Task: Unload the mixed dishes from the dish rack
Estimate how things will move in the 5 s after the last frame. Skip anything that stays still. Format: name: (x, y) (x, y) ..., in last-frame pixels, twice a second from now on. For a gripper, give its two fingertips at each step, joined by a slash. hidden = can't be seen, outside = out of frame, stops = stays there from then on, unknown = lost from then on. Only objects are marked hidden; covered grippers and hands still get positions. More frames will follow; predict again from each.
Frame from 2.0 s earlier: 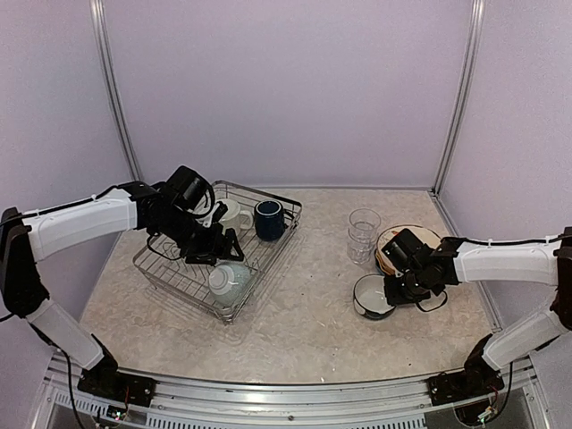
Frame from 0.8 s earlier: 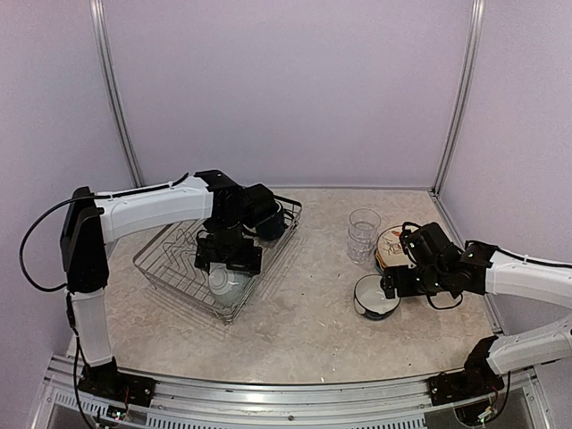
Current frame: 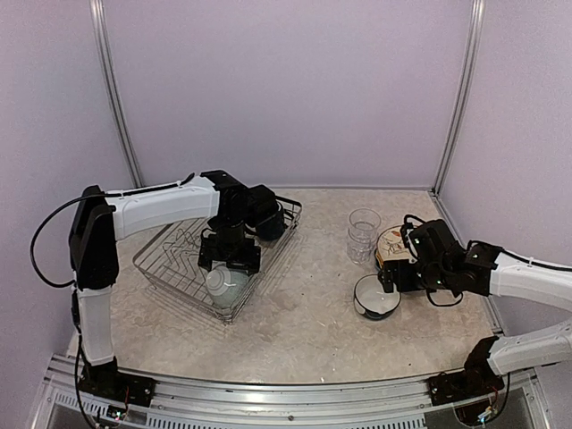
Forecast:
pale green bowl: (228, 284) (219, 286) (213, 287) (208, 287) (203, 283) (199, 276) (200, 257) (229, 240) (287, 239) (309, 239) (357, 256)
robot's left gripper: (212, 271)/(247, 275) (201, 272)/(239, 276) (193, 280)/(232, 284) (192, 280)/(227, 283) (193, 282)/(221, 284) (189, 276)/(217, 277) (189, 258)/(214, 252) (215, 245)/(230, 233) (276, 243)/(286, 231) (294, 242)/(303, 231) (277, 222)/(288, 210)
robot's right gripper: (379, 275)/(412, 273) (377, 276)/(409, 274) (374, 278)/(406, 276) (372, 279)/(404, 276) (371, 273)/(404, 271) (369, 261)/(402, 258) (359, 250)/(392, 247) (315, 234)/(343, 235) (298, 228)/(317, 235) (312, 239)/(314, 240) (363, 250)/(365, 250)

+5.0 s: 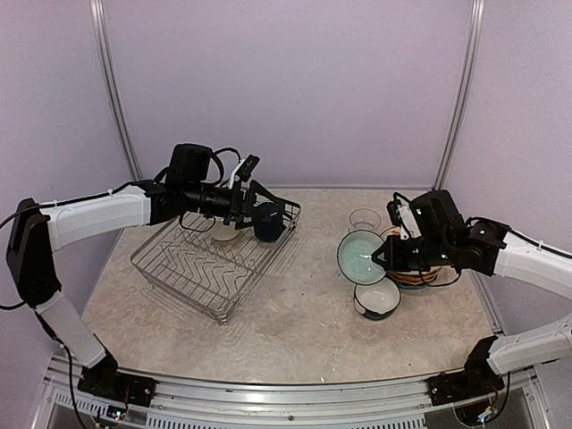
pale green bowl: (362, 257) (389, 283) (380, 288) stops
cream mug: (225, 220) (225, 220) (225, 220) (225, 220) (225, 220) (225, 220) (225, 220) (225, 220) (223, 223) (209, 231) (209, 231)
robot's left gripper: (271, 218)/(284, 207) (255, 210)/(270, 200) (243, 214)/(263, 203) (237, 212)/(260, 200) (229, 206)/(254, 194) (235, 201)/(264, 193) (205, 203)/(237, 201) (207, 199)/(238, 204) (211, 206)/(239, 219) (194, 214)/(225, 228) (192, 224)/(227, 227)
robot's right gripper: (374, 256)/(376, 256) (402, 284)/(404, 284) (394, 287)/(396, 287) (387, 284)/(398, 284) (389, 275)/(407, 275) (389, 266)/(411, 266) stops

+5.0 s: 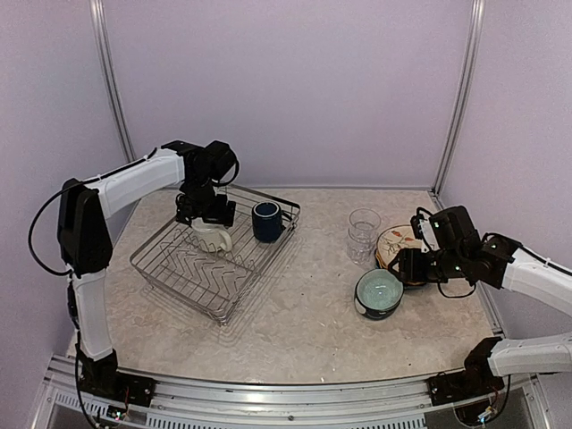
cream mug: (209, 231) (216, 229) (218, 222) (220, 220) (218, 218) (216, 220) (218, 220) (227, 225) (230, 222) (233, 220) (227, 220)
robot's left gripper: (192, 224)/(227, 227) (202, 232)/(235, 226) (215, 230)/(232, 229) (218, 236)/(230, 235) (218, 232)/(223, 232) (213, 232)/(217, 231) (209, 214)/(213, 213) (217, 217)/(222, 216) (219, 220)/(227, 218) (224, 216)/(229, 215) (215, 216)/(220, 214)
robot's right gripper: (390, 267)/(410, 268) (389, 269)/(410, 270) (389, 268)/(410, 270) (387, 270)/(408, 272) (386, 268)/(408, 270) (386, 263)/(408, 265) (385, 258)/(407, 261) (385, 257)/(407, 260) (385, 256)/(407, 259) (386, 257)/(408, 260) (385, 250)/(408, 251)

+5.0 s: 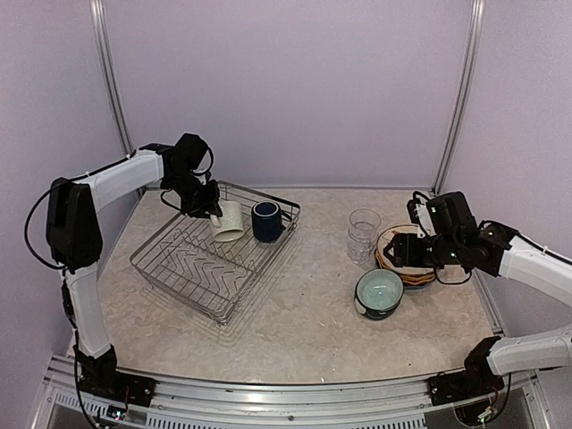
cream mug: (227, 221) (228, 204) (241, 196) (272, 207) (278, 210) (288, 227) (313, 281) (321, 320) (321, 327) stops
robot's left gripper: (216, 216)/(220, 215) (208, 194)/(212, 191) (222, 191)/(225, 186) (251, 206)/(253, 200) (259, 209)/(261, 203) (252, 219)/(259, 188) (223, 206)/(237, 179) (220, 206)/(234, 180) (217, 214)/(235, 191) (225, 214)/(250, 197) (239, 209)/(268, 199)
robot's right gripper: (385, 251)/(408, 252) (376, 230)/(404, 229) (319, 221)/(349, 209) (284, 219)/(311, 206) (292, 205)/(298, 202) (303, 215)/(305, 214) (325, 268)/(327, 266) (331, 315)/(333, 312) (328, 316)/(337, 305) (318, 304)/(339, 283) (328, 297)/(355, 272)

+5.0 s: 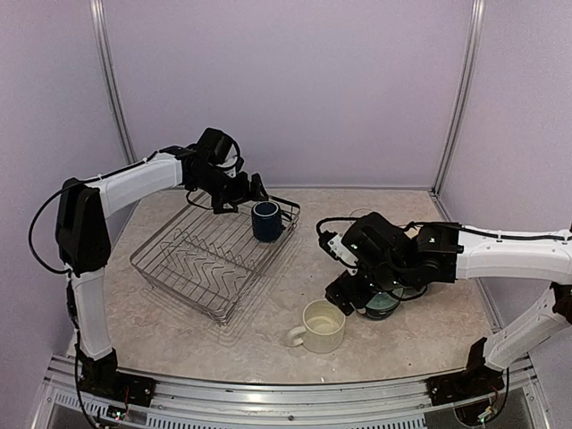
dark blue mug: (268, 222) (268, 222) (268, 222) (268, 222) (266, 223) (254, 228) (245, 215) (242, 196) (258, 194) (271, 194) (298, 208)
robot's left gripper: (239, 209)/(268, 199) (247, 208)/(277, 204) (251, 219)/(280, 221) (253, 218)/(282, 221) (253, 216)/(278, 220) (241, 224)/(267, 226) (227, 214)/(251, 206) (227, 200)/(241, 179) (254, 204)/(259, 178) (263, 199)/(263, 173) (246, 198)/(252, 173)
robot's right gripper: (328, 297)/(355, 272) (335, 291)/(365, 267) (333, 287)/(363, 265) (329, 288)/(360, 267) (325, 289)/(356, 269) (316, 284)/(348, 265) (311, 266)/(342, 255) (276, 219)/(298, 219) (263, 192)/(274, 197) (271, 189)/(272, 189) (292, 210)/(293, 211)

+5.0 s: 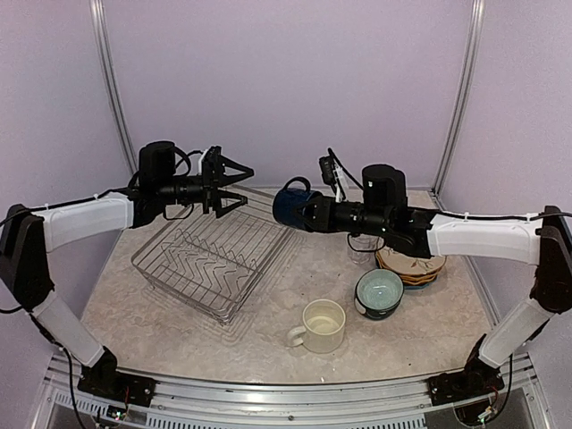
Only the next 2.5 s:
dark blue mug: (297, 206) (319, 249) (326, 265) (332, 274) stops
robot's left gripper: (246, 198)/(252, 173) (221, 196)/(234, 176) (218, 199)/(233, 180) (196, 182)/(216, 166) (130, 148)/(153, 134) (65, 141)/(85, 124)
robot's right gripper: (292, 210)/(293, 211) (312, 260)/(314, 260) (326, 284)/(328, 283) (315, 263)/(341, 251) (378, 184)/(416, 174) (447, 146)/(483, 149)

